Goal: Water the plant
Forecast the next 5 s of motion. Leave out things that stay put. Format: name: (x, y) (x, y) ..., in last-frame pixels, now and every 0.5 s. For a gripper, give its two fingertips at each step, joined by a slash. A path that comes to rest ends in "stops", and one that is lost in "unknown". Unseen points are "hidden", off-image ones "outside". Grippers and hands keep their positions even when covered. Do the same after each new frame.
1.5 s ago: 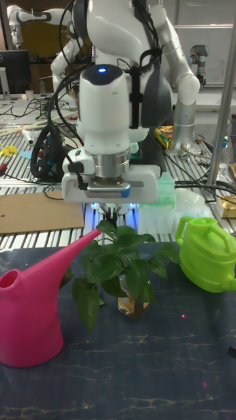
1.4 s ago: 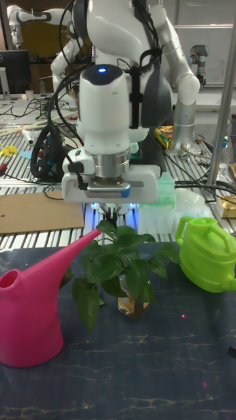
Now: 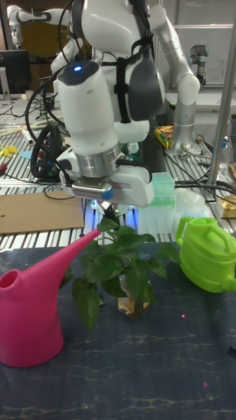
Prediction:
robot gripper: (112, 226)/(117, 227) (109, 223)/(113, 224) (106, 219)/(110, 220) (105, 219)/(109, 220) (104, 219)/(107, 221) (103, 220)/(106, 221) (103, 220)/(106, 222) (100, 220)/(103, 221) (89, 218)/(91, 220) (79, 217)/(82, 219) (58, 226)/(61, 228)

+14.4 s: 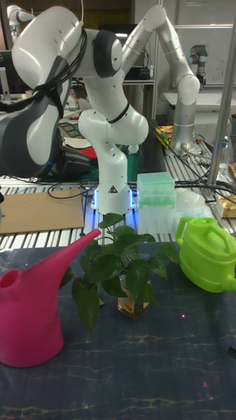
pink watering can: (31, 309) (31, 309) (31, 308) (31, 307) (31, 306) (31, 306) (31, 305) (31, 304) (29, 302) (25, 292) (22, 281)

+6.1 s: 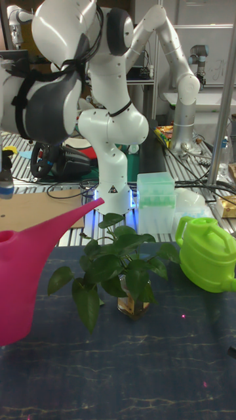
pink watering can: (19, 274) (19, 273) (19, 272) (20, 271) (22, 270) (25, 269) (27, 268) (27, 268) (22, 253) (18, 238) (14, 234)

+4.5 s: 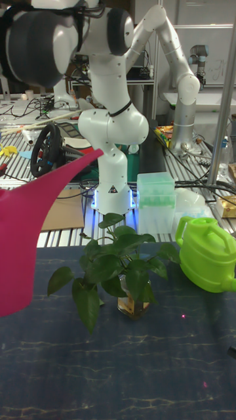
pink watering can: (18, 238) (14, 234) (10, 230) (9, 228) (9, 226) (9, 224) (10, 222) (11, 220) (11, 216) (13, 217) (15, 218)

